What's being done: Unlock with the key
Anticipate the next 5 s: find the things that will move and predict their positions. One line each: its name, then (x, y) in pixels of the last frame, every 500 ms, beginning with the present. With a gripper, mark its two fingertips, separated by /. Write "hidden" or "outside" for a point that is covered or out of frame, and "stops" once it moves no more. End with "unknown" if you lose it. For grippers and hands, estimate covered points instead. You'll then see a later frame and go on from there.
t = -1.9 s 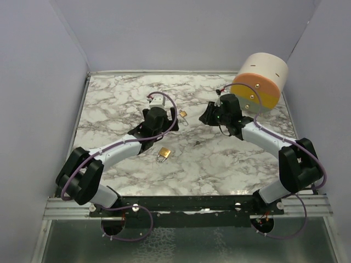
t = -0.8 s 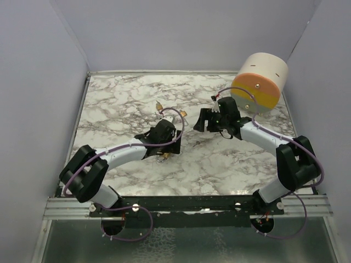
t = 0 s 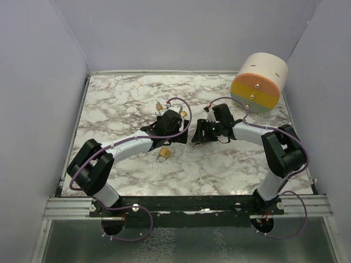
small metal key: (196, 144) (196, 144) (196, 144) (196, 144) (196, 144) (196, 144) (196, 141) (194, 132) (192, 124) (190, 117) (190, 113)
robot's left gripper: (169, 134)/(186, 137) (169, 133)/(186, 137) (175, 134)/(176, 134) (166, 133)/(181, 133) (166, 133)/(182, 133) (165, 132)/(181, 132) (164, 133)/(179, 133) (166, 131)/(181, 131) (168, 130)/(182, 131) (171, 121)/(184, 126) (180, 118)/(192, 126)
robot's right gripper: (192, 141)/(201, 141) (192, 140)/(199, 141) (193, 138)/(200, 138) (193, 138)/(201, 138) (193, 137)/(200, 136) (193, 139)/(198, 138) (195, 139)/(197, 139) (194, 130)/(194, 130) (192, 120)/(193, 120) (191, 112)/(191, 112) (191, 109)/(192, 109)

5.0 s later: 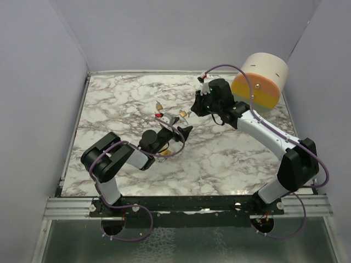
small metal key: (190, 113) (190, 113) (191, 113) (191, 114) (191, 114) (190, 112) (191, 107) (195, 116) (197, 119) stops
robot's left gripper: (180, 118)/(192, 126) (185, 116)/(195, 123) (186, 115)/(194, 120) (187, 111)/(194, 116) (191, 113)/(193, 114) (191, 114)/(191, 114) (194, 111)/(194, 111) (197, 124)/(197, 124) (198, 125)/(198, 125) (200, 124)/(200, 124) (201, 123)/(201, 123)
robot's right gripper: (191, 109)/(192, 109) (192, 109)/(192, 109) (192, 109)/(192, 109) (192, 110)/(193, 110) (192, 111)/(193, 110) (193, 112)/(195, 111) (200, 106)/(207, 105) (198, 110)/(201, 106) (196, 116)/(198, 113) stops

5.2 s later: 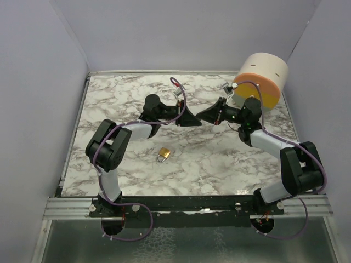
large brass padlock: (163, 155) (163, 155) (163, 155) (163, 155) (163, 155) hidden hidden hidden hidden (190, 132) (191, 132)
small metal key: (199, 118) (200, 118) (204, 114) (206, 115) (206, 117) (206, 119) (206, 119) (206, 120) (205, 121) (201, 123) (199, 123)
robot's left gripper: (201, 123)/(201, 123) (193, 120)/(196, 124) (172, 119)/(184, 120) (159, 135)/(176, 137) (157, 147)/(175, 151) (154, 152)/(171, 155) (158, 152)/(170, 155) (161, 152)/(170, 155) (182, 130)/(190, 134) (188, 132)/(195, 138) (190, 128)/(197, 134)
robot's right gripper: (196, 116)/(196, 115) (197, 113)/(198, 113) (205, 108)/(206, 108) (206, 109)/(207, 109) (206, 112)/(207, 113) (206, 113)/(207, 114) (206, 113)/(207, 114) (206, 113)/(207, 114) (206, 114)/(206, 115) (202, 117)/(202, 117) (199, 115)/(200, 115)

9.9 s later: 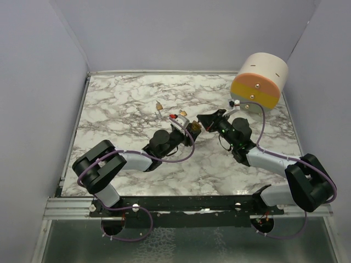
robot's left gripper: (193, 123)/(200, 129) (192, 123)/(199, 129) (192, 120)/(199, 126) (194, 121)/(201, 127) (192, 119)/(200, 125) (189, 121)/(197, 125) (186, 120)/(194, 124) (183, 122)/(192, 124) (183, 124)/(191, 127) (179, 114)/(188, 114) (183, 111)/(192, 110)
robot's right gripper: (198, 115)/(198, 115) (196, 115)/(196, 115) (195, 112)/(196, 112) (196, 115)/(196, 115) (194, 114)/(194, 114) (191, 115)/(192, 115) (189, 114)/(189, 114) (186, 116)/(187, 116) (188, 116)/(194, 119) (192, 118)/(201, 120) (192, 125)/(201, 126)

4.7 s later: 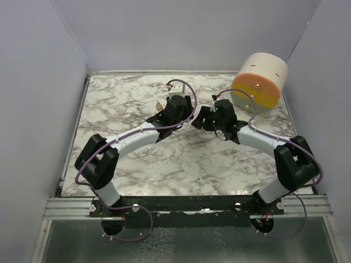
robot's left gripper: (183, 108)/(192, 108) (183, 111)/(192, 111) (180, 111)/(189, 110) (180, 114)/(188, 113) (180, 113)/(189, 112) (180, 113)/(189, 112) (182, 114)/(190, 113) (173, 117)/(182, 115) (160, 124)/(169, 122) (165, 128)/(173, 127) (166, 130)/(179, 129)
robot's right gripper: (192, 123)/(201, 124) (191, 124)/(200, 125) (189, 124)/(198, 125) (187, 124)/(195, 124) (186, 122)/(193, 124) (188, 120)/(195, 122) (187, 122)/(194, 124) (196, 119)/(204, 121) (199, 117)/(207, 119) stops

